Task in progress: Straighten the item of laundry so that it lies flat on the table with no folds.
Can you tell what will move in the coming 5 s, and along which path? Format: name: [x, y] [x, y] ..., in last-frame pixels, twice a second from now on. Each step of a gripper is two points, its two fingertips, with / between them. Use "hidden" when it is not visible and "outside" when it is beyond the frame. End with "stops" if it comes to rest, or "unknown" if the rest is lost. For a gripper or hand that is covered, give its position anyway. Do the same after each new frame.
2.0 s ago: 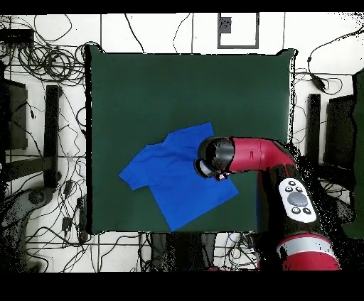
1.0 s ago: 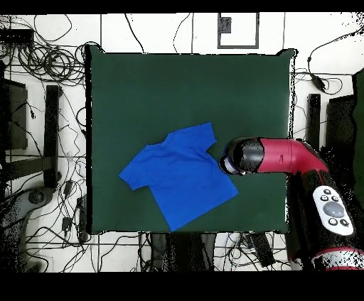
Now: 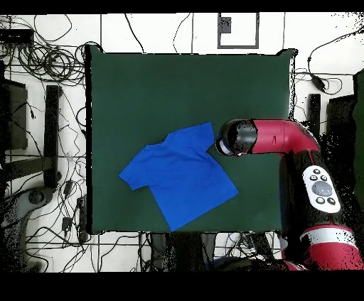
gripper: [233, 136]/[239, 146] [227, 129]/[233, 138] [216, 129]/[222, 138] [212, 130]/[218, 138] [212, 128]/[218, 137] [211, 128]/[217, 136] [210, 128]/[216, 137] [205, 125]/[211, 134] [200, 126]/[206, 135] [198, 130]/[204, 139] [196, 133]/[203, 141]

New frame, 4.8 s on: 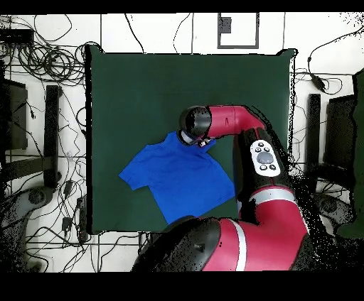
blue T-shirt: [183, 173] [183, 173] [183, 173] [183, 173] [183, 173] [183, 173] [183, 171] [183, 169] [184, 163] [184, 159] [185, 155]
gripper: [197, 133]/[203, 141] [196, 132]/[203, 141] [197, 131]/[203, 139] [197, 130]/[203, 138] [197, 129]/[205, 136] [197, 129]/[206, 135] [197, 126]/[206, 132] [198, 119]/[207, 125] [199, 112]/[207, 119] [200, 107]/[208, 114] [200, 105]/[208, 112]

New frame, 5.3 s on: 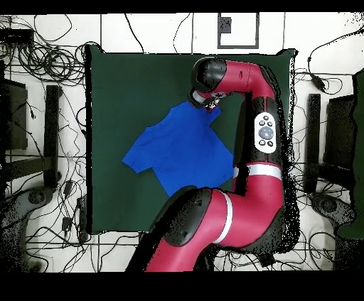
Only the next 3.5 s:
gripper: [201, 102]/[209, 109] [201, 98]/[209, 105] [203, 100]/[212, 107] [205, 105]/[214, 111] [202, 112]/[211, 118] [197, 117]/[206, 123] [195, 110]/[204, 117] [193, 103]/[203, 111]

